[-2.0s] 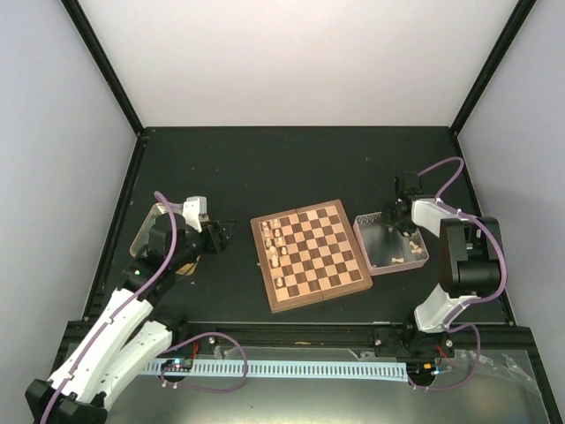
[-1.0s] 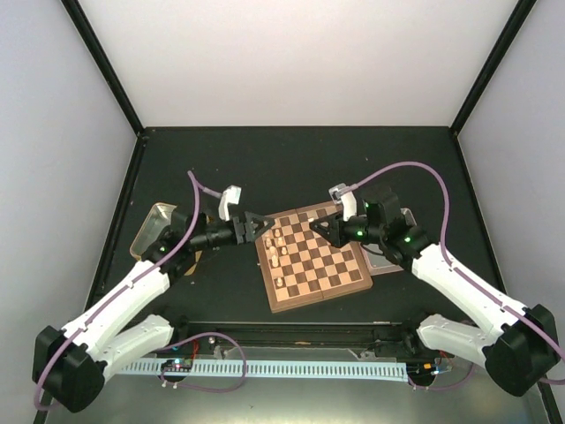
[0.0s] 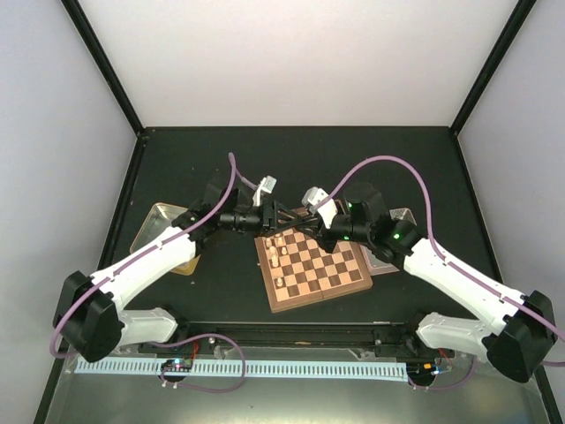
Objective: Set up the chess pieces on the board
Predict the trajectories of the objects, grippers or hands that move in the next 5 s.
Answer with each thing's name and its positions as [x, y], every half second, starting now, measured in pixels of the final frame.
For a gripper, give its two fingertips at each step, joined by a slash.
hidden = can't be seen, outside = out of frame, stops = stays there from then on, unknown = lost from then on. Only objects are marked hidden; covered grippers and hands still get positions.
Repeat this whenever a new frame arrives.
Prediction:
left gripper: [301, 218]/[299, 223] [299, 213]/[297, 218] [294, 200]/[292, 207] [289, 188]/[287, 195] [282, 191]/[279, 197] [269, 194]/[266, 201] [230, 198]/[226, 213] [219, 200]/[218, 218] stops
right gripper: [296, 222]/[295, 227] [295, 217]/[294, 222] [293, 203]/[292, 209] [291, 190]/[290, 196] [294, 193]/[293, 199] [297, 205]/[297, 211] [297, 262]/[302, 268] [277, 280]/[283, 285] [273, 274]/[280, 280] [271, 269]/[278, 277] [270, 268]/[278, 277]

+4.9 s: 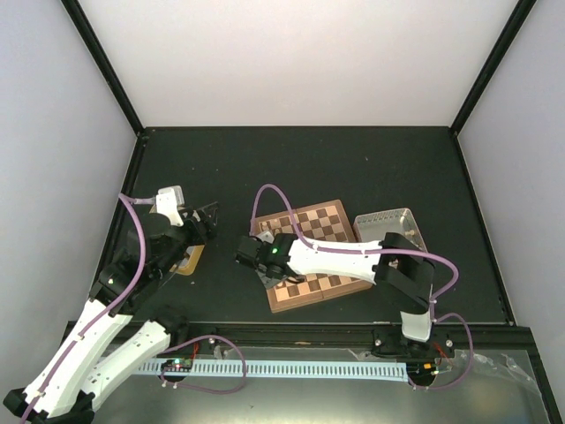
left gripper: [218, 202]/[217, 218] [219, 202]/[218, 218] [221, 202]/[219, 218] [228, 202]/[226, 218] [237, 202]/[235, 218] [241, 204]/[238, 219] [243, 206]/[240, 221] [245, 206]/[240, 221] [245, 206]/[240, 221] [245, 212]/[240, 227] [244, 216]/[239, 230]
right gripper: [270, 269]/[278, 277] [287, 255]/[295, 264] [310, 240]/[317, 247] [335, 231]/[341, 238] [361, 228]/[368, 235] [385, 231]/[393, 237] [402, 241]/[411, 246] [395, 236]/[402, 241] [372, 223]/[378, 228] [325, 255]/[329, 259] [320, 258]/[325, 261]

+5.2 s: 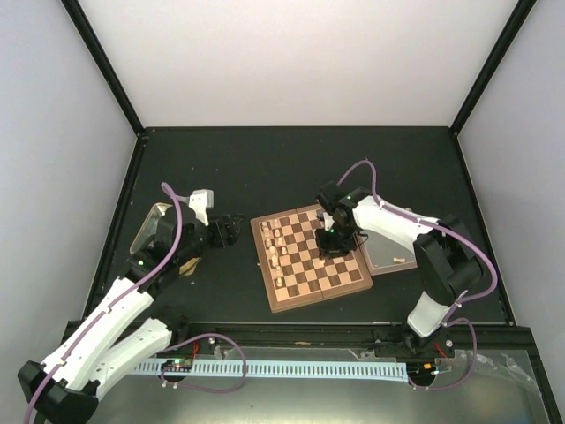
right gripper: [320, 254]/[324, 258] [313, 253]/[318, 257] [322, 250]/[328, 255] [331, 248]/[337, 252] [340, 245]/[347, 250] [349, 242]/[357, 248] [359, 240]/[367, 245] [368, 237]/[377, 243] [377, 235]/[387, 241] [386, 232]/[397, 238] [391, 241]/[402, 248]

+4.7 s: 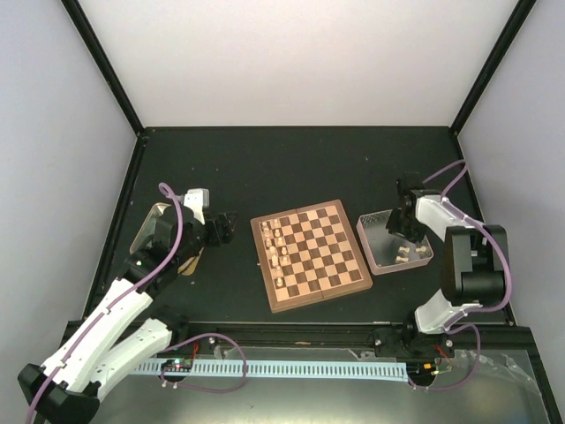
pink metal tin: [395, 241] [395, 241] [395, 244] [396, 244] [397, 240] [400, 234] [389, 230] stops
light wooden chess piece: [402, 259] [401, 259] [397, 261] [397, 259] [402, 254] [411, 239] [405, 227] [404, 225] hidden hidden [386, 224]
light wooden chess piece: [421, 250] hidden hidden [421, 252] [424, 240] [418, 212] hidden hidden hidden hidden hidden
right gripper: [389, 231]/[400, 238] [391, 245]/[403, 252] [384, 247]/[398, 254] [383, 207]/[393, 217] [382, 203]/[391, 212] [370, 207]/[379, 215] [357, 211]/[364, 219] [372, 216]/[381, 222] [386, 225]/[398, 231] [390, 225]/[400, 230] [381, 222]/[388, 227]

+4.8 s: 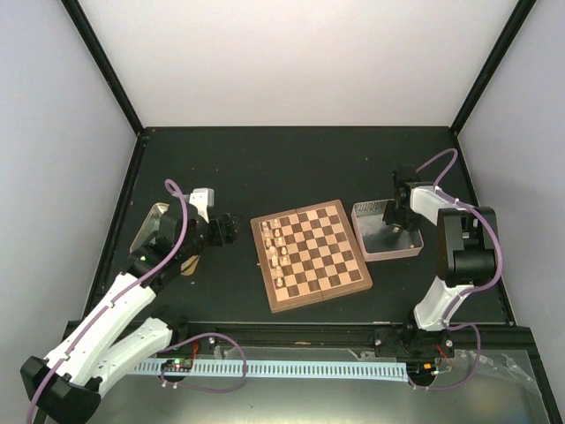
light wooden chess piece: [396, 229] [369, 217] [342, 205] [317, 204] [295, 222] [290, 226] hidden hidden hidden hidden hidden
left gripper: [240, 215]/[237, 228] [252, 213]/[249, 223] [264, 211]/[262, 218] [275, 212]/[274, 216] [286, 216]/[285, 220] [289, 216]/[288, 221] [293, 228]/[291, 232] [297, 254]/[292, 260] [295, 266]/[288, 271] stops
right gripper: [391, 225]/[399, 230] [366, 217]/[370, 222] [341, 209]/[342, 214] [318, 210]/[316, 215] [298, 225]/[295, 231] [294, 229]/[291, 234] [320, 224]/[321, 232] [335, 231]/[336, 241] [336, 234]/[337, 245] stops

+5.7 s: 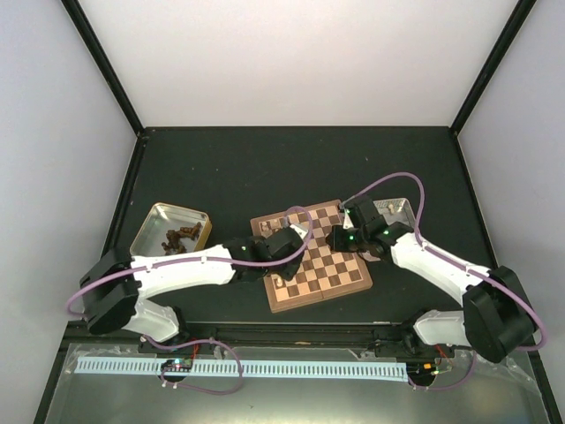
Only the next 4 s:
light wooden chess piece: [391, 208] [308, 225] [298, 225] hidden hidden hidden [297, 212] [296, 199] [295, 197]
left gripper: [298, 260]/[291, 266] [292, 209]/[288, 215] [305, 223]/[303, 228] [304, 223]/[302, 227] [304, 224]/[303, 227] [304, 224]/[302, 229] [297, 204]/[295, 209] [297, 191]/[294, 198] [297, 190]/[294, 196]
right gripper: [327, 237]/[329, 245] [307, 225]/[306, 231] [300, 225]/[298, 231] [297, 225]/[297, 230] [297, 224]/[295, 231] [299, 222]/[293, 236] [315, 206]/[306, 214] [302, 194]/[301, 199] [300, 194]/[298, 199]

